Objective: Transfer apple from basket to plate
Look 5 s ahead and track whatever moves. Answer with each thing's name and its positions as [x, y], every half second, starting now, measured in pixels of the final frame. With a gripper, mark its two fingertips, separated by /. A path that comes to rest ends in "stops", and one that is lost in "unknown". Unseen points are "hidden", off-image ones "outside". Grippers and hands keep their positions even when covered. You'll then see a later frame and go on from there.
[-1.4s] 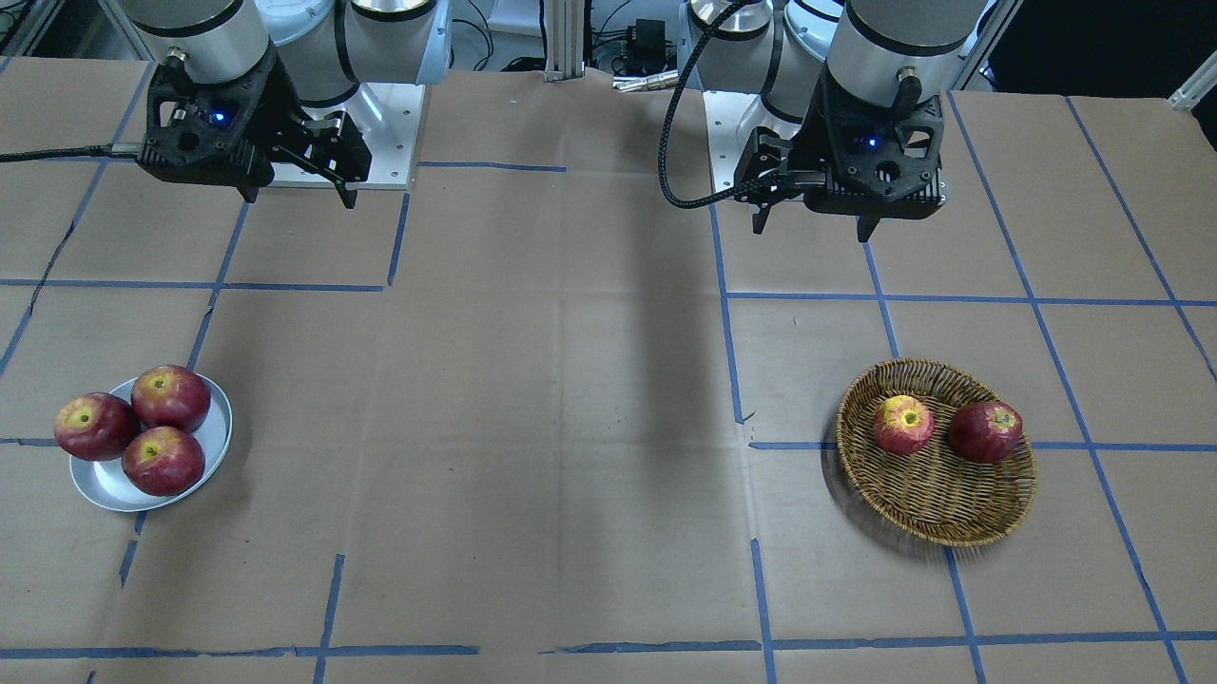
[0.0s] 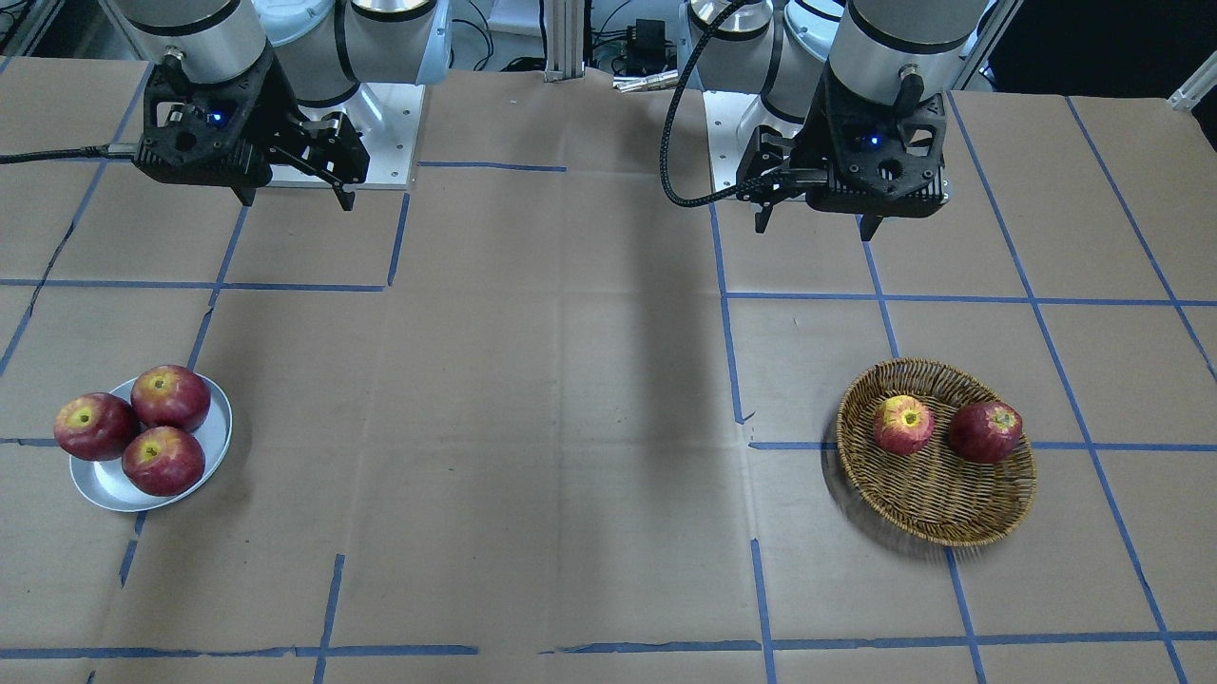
red-yellow apple: [903, 424] [903, 424] [903, 424] [903, 424] [903, 424] [903, 426] [903, 428] [900, 430] [861, 438] [814, 445] [692, 442]
robot's left gripper: [860, 234]/[764, 227] [876, 237]/[776, 231] [908, 300]/[814, 296] [992, 387]/[909, 373] [973, 437]/[900, 414] [948, 446]/[882, 423] [937, 442]/[874, 420] [924, 437]/[872, 419] [912, 435]/[877, 423] [836, 447]/[795, 440] [693, 436]/[653, 435]

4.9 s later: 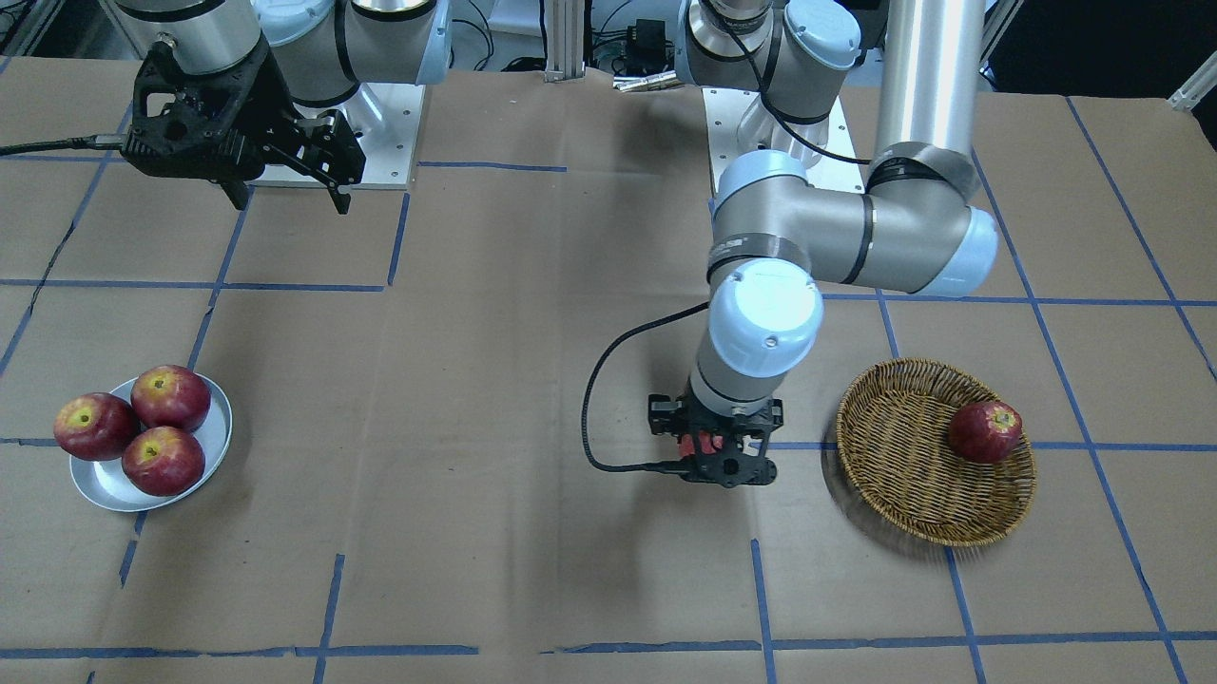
red-yellow apple: [704, 443] [650, 440] [597, 437] [550, 435] stops
robot's left gripper: [721, 438]/[680, 436] [620, 434]/[581, 434] [581, 435]/[543, 436] [570, 440]/[533, 440] [582, 437]/[517, 437] [614, 419]/[540, 420] [729, 357]/[647, 347] [814, 262]/[726, 252] [870, 208]/[780, 201] [897, 216]/[808, 208] [895, 217]/[808, 210]
robot's right gripper: [342, 207]/[250, 205] [341, 208]/[249, 205] [339, 210]/[247, 207] [337, 213]/[245, 209] [340, 215]/[248, 211] [344, 247]/[252, 244] [366, 270]/[273, 268] [405, 296]/[317, 296] [494, 338]/[409, 339] [574, 377]/[494, 374] [589, 415]/[516, 410]

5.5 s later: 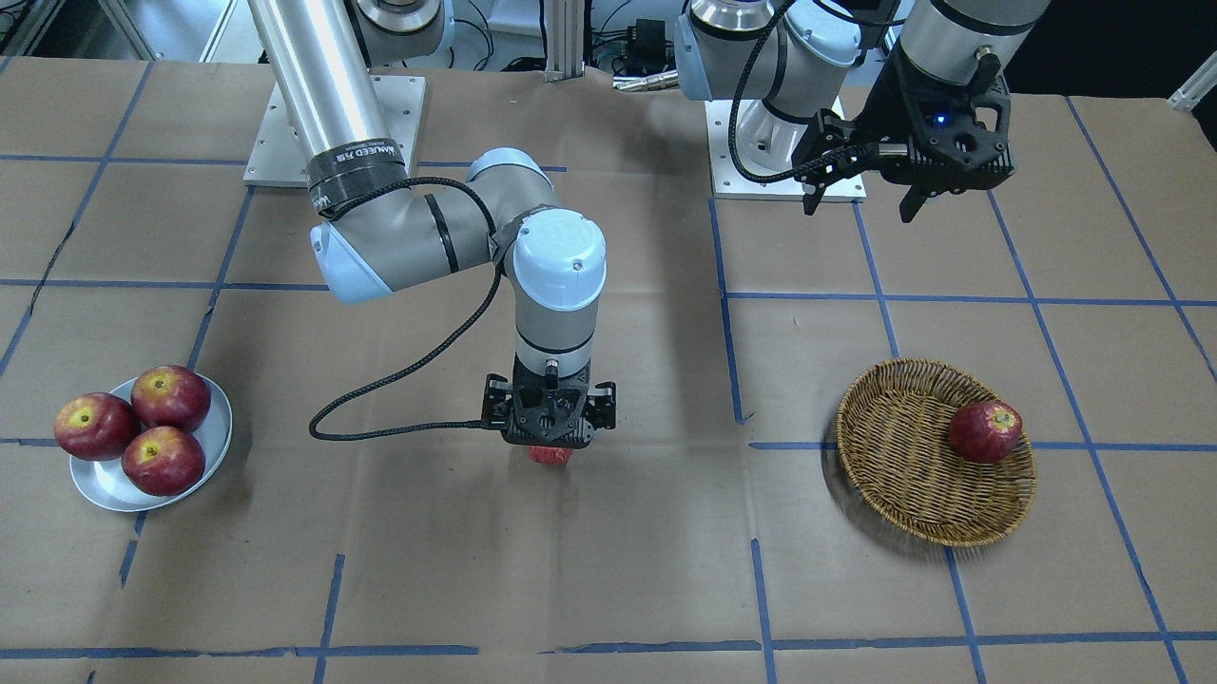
red-yellow apple: [550, 435] [545, 434] [509, 422] [459, 410] [303, 391] [148, 372] [114, 384] [108, 403] [109, 416] stops
robot's right gripper: [585, 433]/[515, 429] [577, 441]/[523, 438] [570, 447]/[529, 445] [489, 411]/[441, 411] [287, 378]/[232, 384] [171, 366]/[116, 376] [143, 382]/[90, 393] [139, 407]/[88, 418] [146, 418]/[97, 429] [148, 409]/[61, 428] [128, 363]/[28, 379]

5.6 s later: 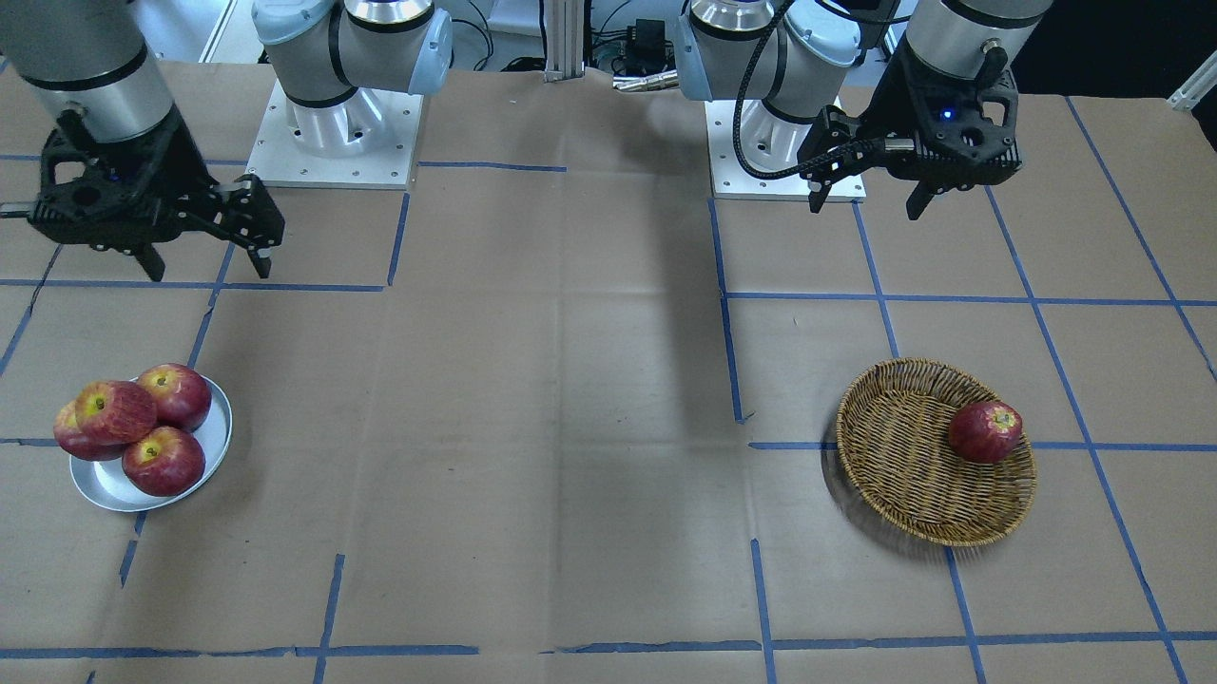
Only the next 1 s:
robot's right gripper: [265, 271]/[168, 275] [334, 211]/[240, 209] [335, 197]/[242, 196]

